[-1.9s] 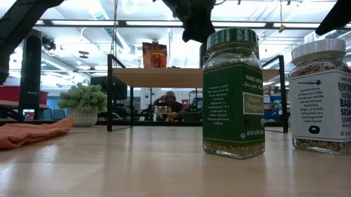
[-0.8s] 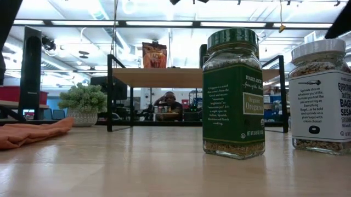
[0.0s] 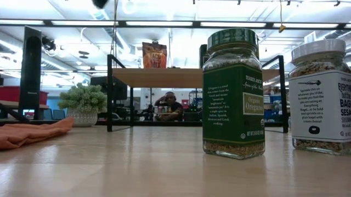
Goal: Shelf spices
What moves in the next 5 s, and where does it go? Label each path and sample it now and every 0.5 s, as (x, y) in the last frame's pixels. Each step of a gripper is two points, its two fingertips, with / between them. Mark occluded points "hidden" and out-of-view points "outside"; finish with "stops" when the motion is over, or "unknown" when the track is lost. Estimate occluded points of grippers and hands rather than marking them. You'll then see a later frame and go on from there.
robot's left gripper: outside (97, 5)/(97, 5) (76, 3)/(76, 3) (78, 6)/(78, 6) (83, 14)/(83, 14) stops
robot's right gripper: outside outside outside outside outside outside outside/(212, 22) (263, 14)/(217, 40) (268, 46)/(221, 63) (272, 82)/(220, 87) (253, 84)/(215, 87)

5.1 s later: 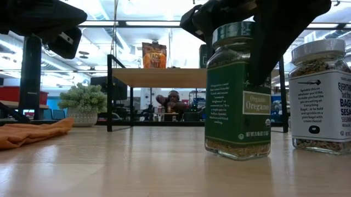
green oregano jar: (238, 92) (224, 52) (186, 18) (184, 36) (183, 49) (189, 56) (189, 58) stops
robot's left gripper: (83, 15)/(83, 15) (83, 18)/(83, 18) (83, 18)/(83, 17) (83, 18)/(82, 18) (94, 37)/(94, 37) (113, 46)/(113, 46) (116, 49)/(115, 49) (115, 51)/(115, 51) (114, 53)/(114, 53) stops
robot's right gripper: (250, 83)/(217, 86) (231, 43)/(206, 54) (186, 4)/(179, 15) (182, 30)/(180, 34) (180, 46)/(180, 48) (185, 54)/(185, 57) (187, 58)/(186, 62) (184, 57)/(184, 61) (185, 58)/(184, 63) (185, 55)/(184, 60) (191, 26)/(192, 33)

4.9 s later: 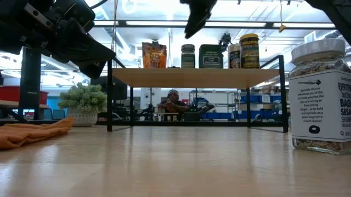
white bagel seasoning jar: (322, 97) (322, 97) (322, 97) (322, 97) (322, 97) (322, 97) (322, 97) (322, 97) (322, 97) (305, 97) (255, 98)
robot's left gripper: (114, 55)/(114, 54) (115, 51)/(115, 51) (116, 48)/(116, 48) (119, 50)/(119, 50) stops
robot's right gripper: (185, 33)/(185, 39) outside/(221, 3) outside/(274, 3) (340, 42)/(341, 56) outside outside (291, 97)/(291, 98) (312, 103)/(312, 103) (327, 87)/(327, 87) outside (279, 131)/(279, 131)

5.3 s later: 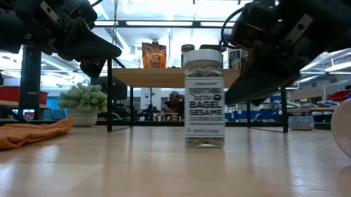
robot's left gripper: (120, 52)/(120, 52) (121, 52)/(119, 50) (123, 47)/(111, 32) (126, 49)/(117, 36) (127, 58)/(115, 35) (159, 73)/(156, 63) (174, 88)/(174, 73) (184, 75)/(185, 57) (189, 74)/(190, 55) (200, 75)/(203, 60) (204, 76)/(208, 62)
robot's right gripper: (225, 102)/(225, 102) (245, 62)/(245, 62) (269, 49)/(269, 49) (267, 50)/(267, 50) (267, 50)/(267, 50) (270, 50)/(270, 50) (277, 47)/(277, 47) stops

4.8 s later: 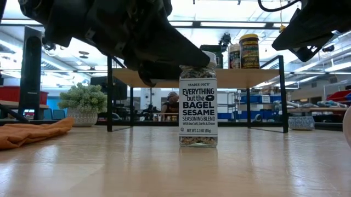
white bagel seasoning jar: (198, 99) (199, 99) (207, 74) (189, 23) (183, 40) (182, 49) (182, 54) stops
robot's left gripper: (204, 77)/(209, 62) (205, 74)/(209, 62) (212, 59)/(216, 42) (193, 8)/outside (185, 30)/(188, 23) (185, 43)/(187, 38) (184, 44)/(186, 39) (184, 45)/(186, 39) (183, 46)/(186, 39) (185, 40)/(188, 33) (187, 25)/(189, 17)

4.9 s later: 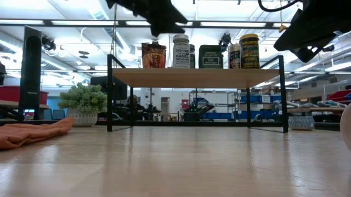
purple and white spice bottle: (350, 128) (350, 128) (350, 128) (350, 128) (350, 128) (350, 128) (350, 128) (350, 128) (350, 128) (350, 126) (324, 107)
robot's left gripper: (185, 31)/(188, 23) outside outside (103, 4)/(103, 3) (100, 11)/(100, 11) stops
robot's right gripper: (278, 47)/(277, 47) (282, 45)/(282, 46) (291, 40)/(291, 40) (301, 38)/(301, 38) outside/(344, 81) outside outside outside outside outside outside/(333, 132)

